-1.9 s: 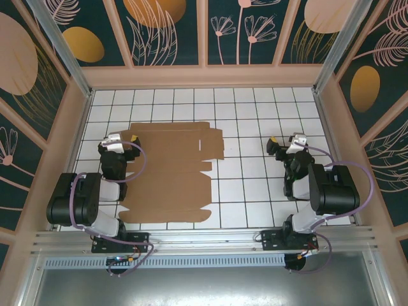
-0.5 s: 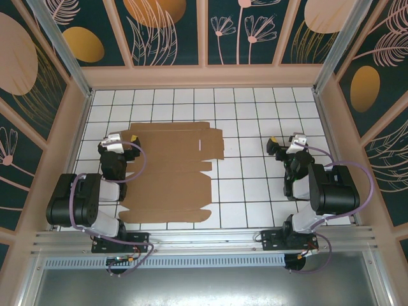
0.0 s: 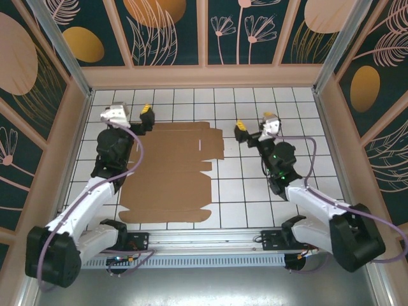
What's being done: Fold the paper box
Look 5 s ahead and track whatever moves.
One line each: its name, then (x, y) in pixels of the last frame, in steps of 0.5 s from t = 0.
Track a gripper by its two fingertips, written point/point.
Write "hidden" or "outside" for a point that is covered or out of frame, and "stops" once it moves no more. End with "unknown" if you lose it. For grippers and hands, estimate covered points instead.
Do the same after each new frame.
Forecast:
brown cardboard box blank: (167, 170) (167, 170) (167, 170) (174, 168) (186, 168) (188, 168) (188, 168) (188, 168) (187, 168) (187, 168) (198, 154)
robot's left gripper: (121, 106)/(146, 105) (140, 124)/(162, 118) (167, 156)/(167, 156) (176, 161)/(176, 161) (191, 161)/(191, 161) stops
robot's right gripper: (240, 120)/(264, 114) (237, 116)/(254, 120) (221, 148)/(232, 153) (223, 152)/(230, 161) (232, 150)/(237, 160) (234, 148)/(236, 159) (231, 150)/(233, 162) (232, 142)/(233, 154) (236, 133)/(236, 144) (230, 132)/(232, 137) (231, 137)/(232, 137)

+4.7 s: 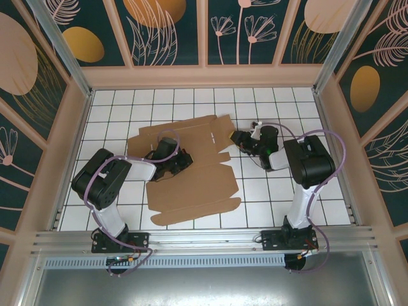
brown cardboard box blank: (187, 168) (205, 145) (233, 107) (247, 105) (233, 157) (232, 160) (226, 162) (217, 164) (207, 166) (203, 166) (203, 166)
robot's left gripper: (191, 161)/(191, 160) (186, 159)/(190, 157) (157, 118)/(165, 114) (138, 117)/(147, 113) (132, 112)/(144, 107) (185, 143)/(185, 143) (199, 154)/(199, 154) (186, 146)/(187, 146) (186, 136)/(186, 136) (199, 137)/(199, 137) (200, 139)/(200, 139)
robot's right gripper: (230, 135)/(232, 138) (234, 134)/(234, 134) (281, 54)/(281, 54) (196, 107)/(196, 107) (175, 178)/(188, 163) (235, 139)/(235, 140) (244, 157)/(244, 157) (223, 169)/(223, 169) (224, 153)/(229, 154) (260, 131)/(271, 140) (251, 141)/(256, 146)

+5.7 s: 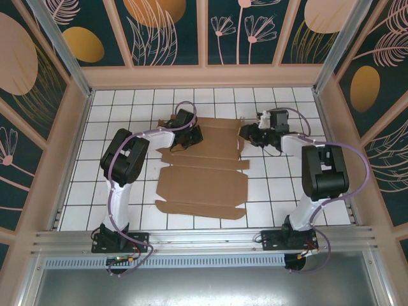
brown cardboard box blank: (203, 166) (205, 165) (206, 165) (208, 165) (208, 166) (208, 166) (208, 165) (208, 165) (209, 164) (211, 164) (213, 164)
robot's left gripper: (200, 139)/(200, 139) (200, 138)/(200, 138) (200, 138)/(200, 138) (200, 138)/(200, 138) (196, 133)/(197, 133) (145, 126)/(157, 120) (153, 140)/(162, 136) (161, 141)/(166, 138) (159, 144)/(162, 143) (168, 138)/(168, 138) (181, 138)/(190, 133)
robot's right gripper: (238, 133)/(242, 136) (220, 129)/(229, 134) (220, 130)/(227, 136) (225, 123)/(234, 130) (215, 117)/(221, 118) (219, 142)/(221, 142) stops

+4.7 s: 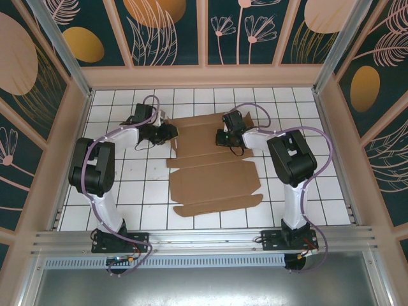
robot's left gripper: (173, 137)/(178, 135) (182, 139)/(193, 133) (182, 139)/(193, 134) (159, 131)/(172, 126) (158, 137)/(166, 134) (160, 145)/(167, 142) (153, 127)/(163, 123) (155, 132)/(165, 128) (157, 132)/(167, 127) (157, 132)/(167, 127) (163, 130)/(171, 127)
robot's right gripper: (218, 140)/(220, 140) (218, 140)/(220, 140) (218, 140)/(220, 140) (217, 140)/(220, 140) (217, 140)/(220, 140) (216, 140)/(220, 140) (229, 130)/(235, 131) (256, 129)/(262, 130) (252, 129)/(254, 129) (240, 136)/(244, 135) (249, 113)/(261, 115)

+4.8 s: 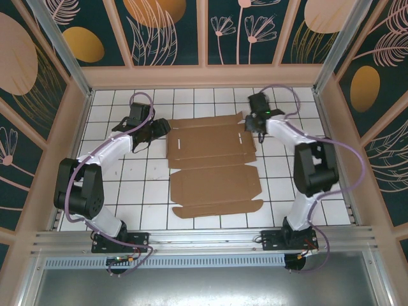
robot's left gripper: (156, 132)/(166, 127) (192, 140)/(196, 139) (196, 155)/(199, 154) (197, 157)/(200, 156) (197, 156)/(200, 156) (197, 150)/(200, 149) (161, 114)/(173, 108) (166, 115)/(178, 111) (171, 119)/(181, 115) (176, 118)/(184, 112) (184, 114)/(191, 109)
robot's right gripper: (250, 126)/(262, 126) (241, 105)/(252, 107) (237, 111)/(245, 112) (238, 112)/(241, 113) (224, 120)/(227, 120) (231, 104)/(238, 105) (217, 135)/(223, 135) stops

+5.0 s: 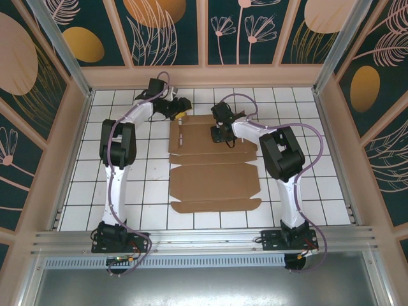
robot's left gripper: (184, 114)/(191, 109) (187, 117)/(194, 112) (173, 106)/(184, 101) (157, 153)/(169, 146) (164, 165)/(176, 160) (168, 168)/(181, 163) (179, 159)/(191, 156) (184, 147)/(196, 144) (200, 151)/(205, 149) (200, 160)/(202, 160) (201, 160)/(203, 159)
robot's right gripper: (217, 138)/(222, 137) (216, 138)/(221, 137) (215, 138)/(221, 137) (213, 142)/(218, 141) (214, 159)/(216, 159) (213, 159)/(216, 158) (212, 158)/(215, 158) (212, 158)/(214, 158) (237, 140)/(245, 142) (242, 151)/(261, 156) (240, 153)/(257, 159)

